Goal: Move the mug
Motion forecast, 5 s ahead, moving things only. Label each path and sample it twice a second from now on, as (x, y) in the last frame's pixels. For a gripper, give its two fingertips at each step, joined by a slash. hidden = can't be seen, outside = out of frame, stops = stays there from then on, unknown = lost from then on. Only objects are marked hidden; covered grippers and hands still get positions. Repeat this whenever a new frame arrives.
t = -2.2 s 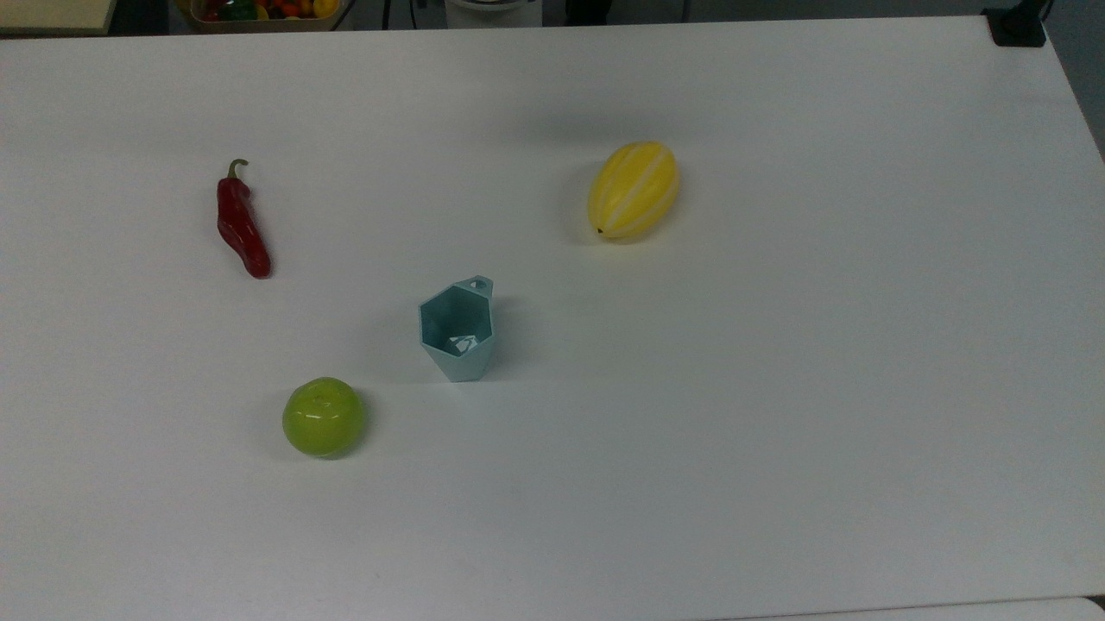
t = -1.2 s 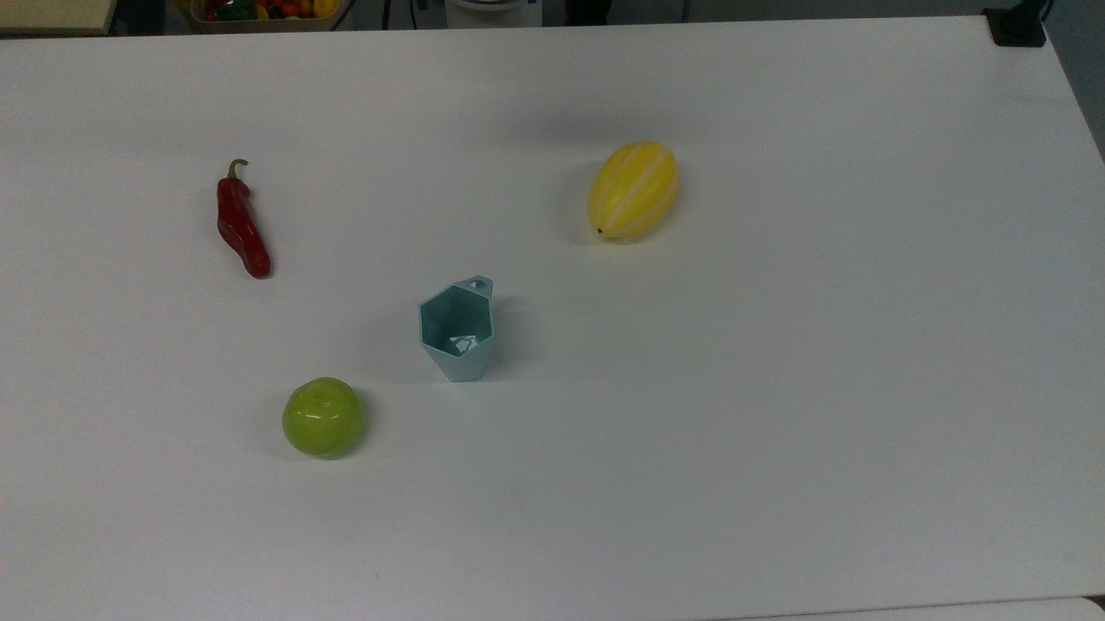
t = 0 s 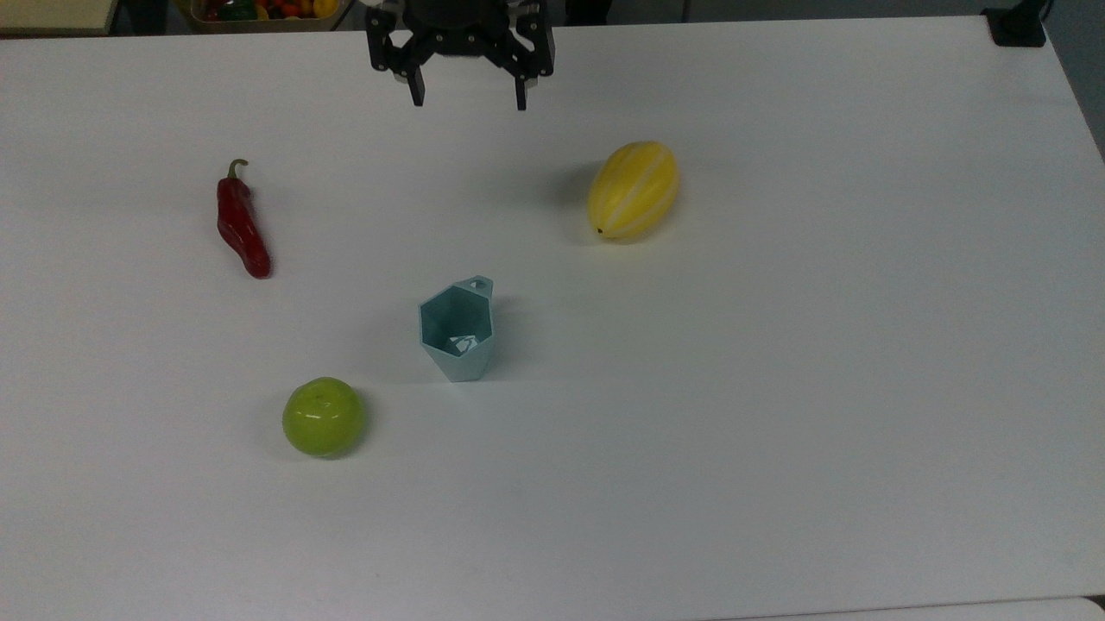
light blue hexagonal mug: (458, 330) (458, 330) (458, 330) (458, 330) (458, 330) (458, 332) (456, 341) (450, 345) (441, 316) (431, 238) (432, 153)
gripper: (423, 101)/(516, 104) (438, 185)/(522, 205) (448, 246)/(526, 271) (452, 273)/(519, 297) (461, 289)/(515, 307) (463, 299)/(509, 315) (477, 307)/(494, 313) (476, 307)/(493, 313) (467, 288)/(484, 294) (450, 205)/(469, 209) (432, 109)/(453, 108)

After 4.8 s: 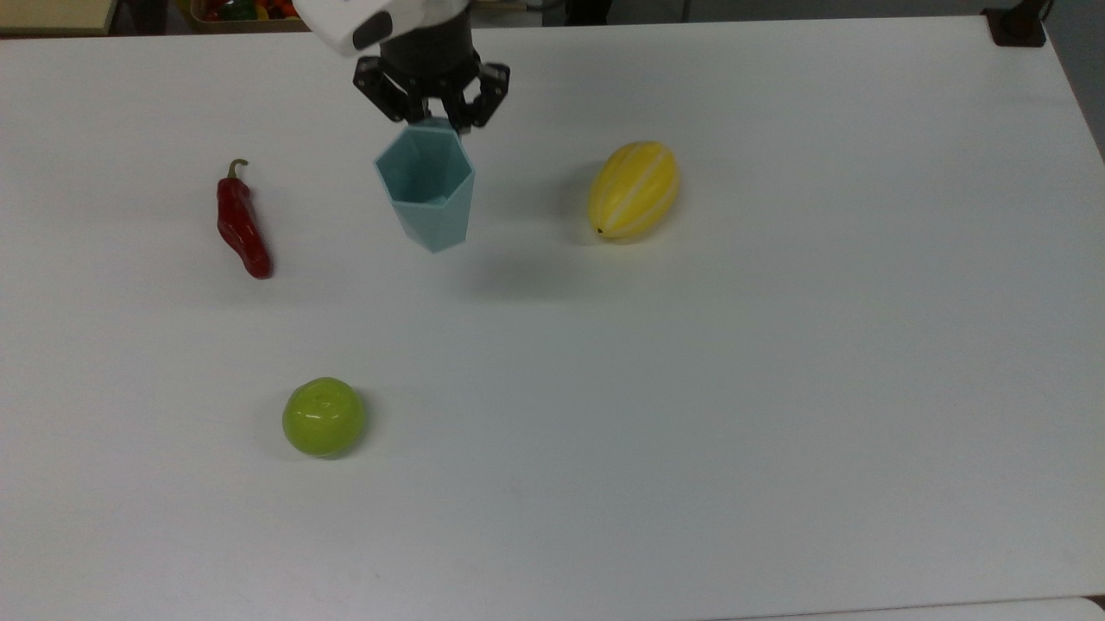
light blue hexagonal mug: (426, 185) (438, 117) (432, 109) (423, 138) (418, 144) (419, 148) stops
gripper: (435, 146)/(456, 147) (428, 79)/(447, 77) (420, 76)/(437, 73) (416, 107)/(432, 105) (413, 116)/(429, 113) (412, 119)/(428, 116) (406, 122)/(437, 116) (387, 121)/(453, 108) (364, 64)/(441, 55) outside outside

